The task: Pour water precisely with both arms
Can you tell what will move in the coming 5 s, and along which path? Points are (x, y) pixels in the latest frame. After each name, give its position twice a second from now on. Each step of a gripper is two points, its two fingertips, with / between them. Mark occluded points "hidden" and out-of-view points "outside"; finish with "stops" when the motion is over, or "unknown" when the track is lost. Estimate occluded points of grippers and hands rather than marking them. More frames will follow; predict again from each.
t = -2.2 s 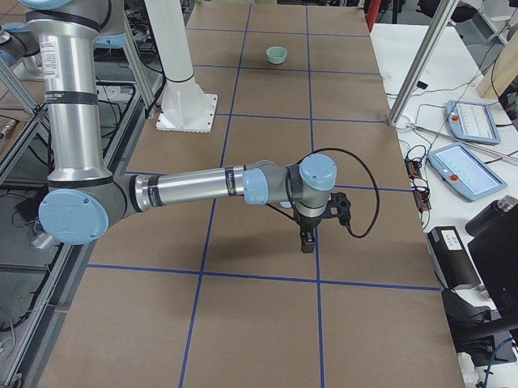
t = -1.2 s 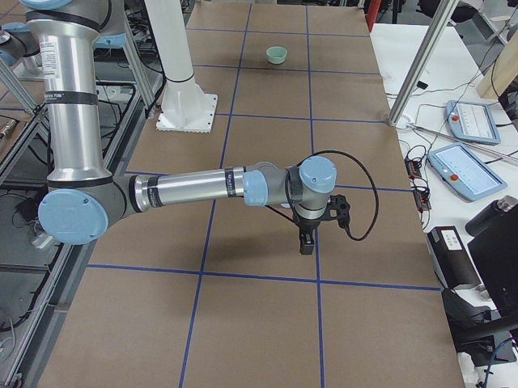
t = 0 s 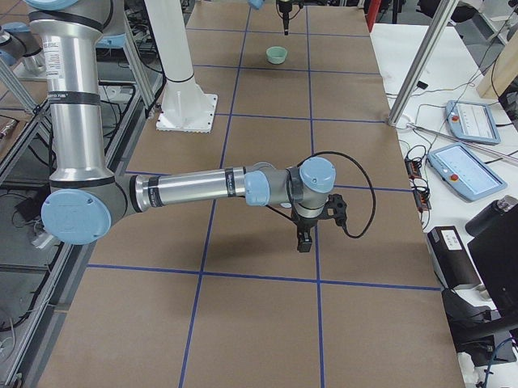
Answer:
light green bowl: (277, 55) (277, 55) (276, 55) (273, 54) (278, 66) (282, 91) (281, 104) (279, 111) stops
robot's left gripper: (285, 29)/(285, 36) (277, 45)/(275, 51) (274, 49)/(273, 54) (270, 52)/(270, 52) (280, 58)/(280, 58) (279, 86)/(280, 86) (277, 101)/(277, 101) (276, 105)/(276, 106) (276, 104)/(277, 107) (280, 92)/(283, 97) (289, 83)/(292, 89)
robot's right gripper: (297, 222)/(300, 248) (294, 220)/(298, 245) (294, 219)/(298, 244) (294, 218)/(298, 243) (294, 218)/(298, 243) (295, 216)/(300, 241) (294, 217)/(299, 242) (291, 218)/(297, 242) (291, 218)/(297, 242) (291, 210)/(300, 232) (281, 199)/(291, 220)

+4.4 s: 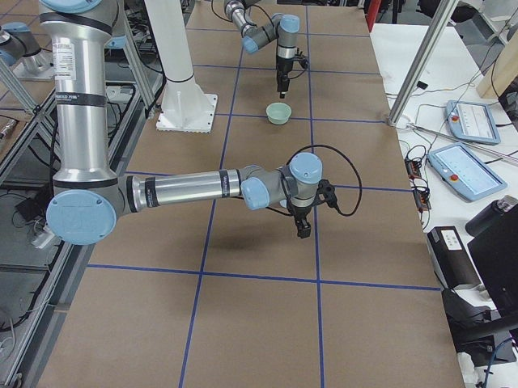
light blue cup: (288, 195) (288, 195) (288, 195) (288, 195) (288, 195) (288, 195) (288, 195) (289, 192) (295, 172) (301, 151) (291, 131)
robot's left gripper: (279, 94)/(281, 100) (287, 85)/(290, 91) (293, 68)/(296, 75) (293, 62)/(295, 70) (293, 62)/(294, 69) (293, 62)/(295, 69) (293, 61)/(294, 69) (293, 60)/(294, 68) (293, 60)/(295, 68) (298, 54)/(298, 62) (305, 46)/(305, 55)
robot's right gripper: (291, 212)/(300, 234) (283, 202)/(294, 223) (273, 187)/(283, 208) (268, 186)/(278, 205) (269, 190)/(279, 207) (275, 191)/(285, 208) (281, 188)/(291, 204) (282, 188)/(291, 203) (287, 184)/(295, 196) (299, 151)/(307, 162) (285, 122)/(292, 129)

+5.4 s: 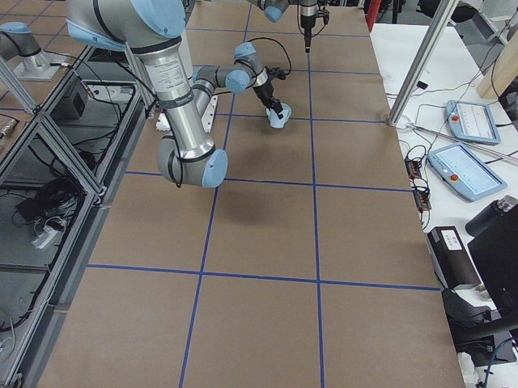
light blue cup: (278, 116) (277, 113) (277, 111) (277, 108) (276, 106) (276, 104) (278, 104) (279, 103) (281, 103) (291, 117) (300, 132)
robot's right gripper: (274, 115)/(281, 119) (272, 109)/(281, 110) (271, 111)/(282, 110) (269, 110)/(280, 108) (269, 109)/(280, 106) (269, 107)/(281, 103) (270, 107)/(282, 102) (272, 104)/(283, 99) (275, 104)/(285, 102) (284, 116)/(291, 118) (295, 128)/(302, 134)

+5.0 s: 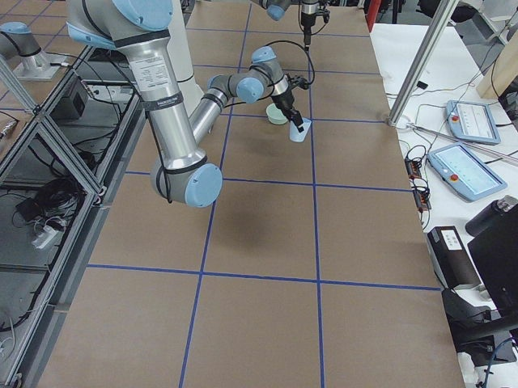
light blue cup: (299, 130) (300, 146) (301, 162) (295, 190) (294, 202) (296, 207) (298, 213) stops
robot's right gripper: (294, 127)/(301, 132) (299, 143)/(304, 153) (297, 157)/(300, 169) (291, 188)/(295, 202) (289, 201)/(293, 216) (292, 204)/(296, 219) (293, 206)/(297, 220) (295, 207)/(299, 222) (294, 203)/(299, 223) (289, 196)/(295, 216) (304, 195)/(310, 218)

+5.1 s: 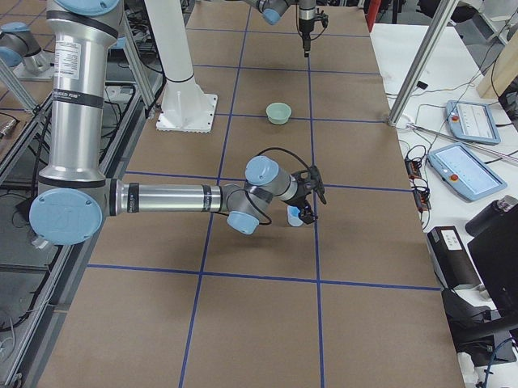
light green bowl: (278, 113) (278, 113) (278, 113) (278, 113) (278, 113) (278, 113) (282, 106) (287, 89) (289, 63) (287, 50) (285, 42)
robot's left gripper: (304, 49)/(306, 58) (291, 76)/(293, 85) (279, 93)/(280, 104) (277, 98)/(278, 107) (276, 102)/(277, 107) (276, 104)/(276, 109) (278, 104)/(278, 104) (286, 82)/(286, 82) (289, 57)/(289, 57) (288, 39)/(288, 39) (286, 36)/(286, 37)
robot's right gripper: (309, 195)/(315, 218) (322, 199)/(328, 224) (318, 204)/(323, 229) stops

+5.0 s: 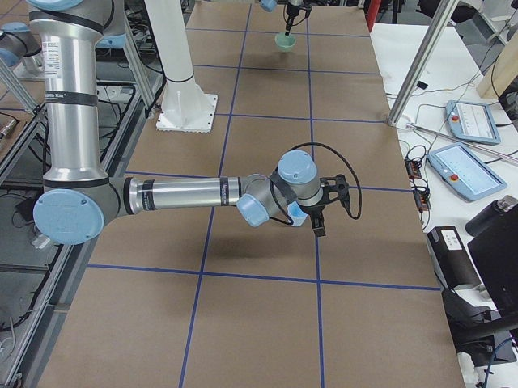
robot's left gripper: (286, 36)/(286, 36) (285, 37)/(285, 37) (287, 34)/(285, 38) (298, 16)/(296, 23) outside/(302, 5) outside/(299, 0) outside/(296, 1) outside/(295, 1) stops
robot's right gripper: (318, 205)/(322, 231) (318, 205)/(322, 231) (318, 205)/(323, 231) (322, 202)/(326, 227) (328, 201)/(332, 225) (315, 215)/(320, 240) (302, 217)/(306, 242) (301, 216)/(305, 241) (301, 216)/(304, 241) (297, 217)/(301, 243) (293, 217)/(296, 243)

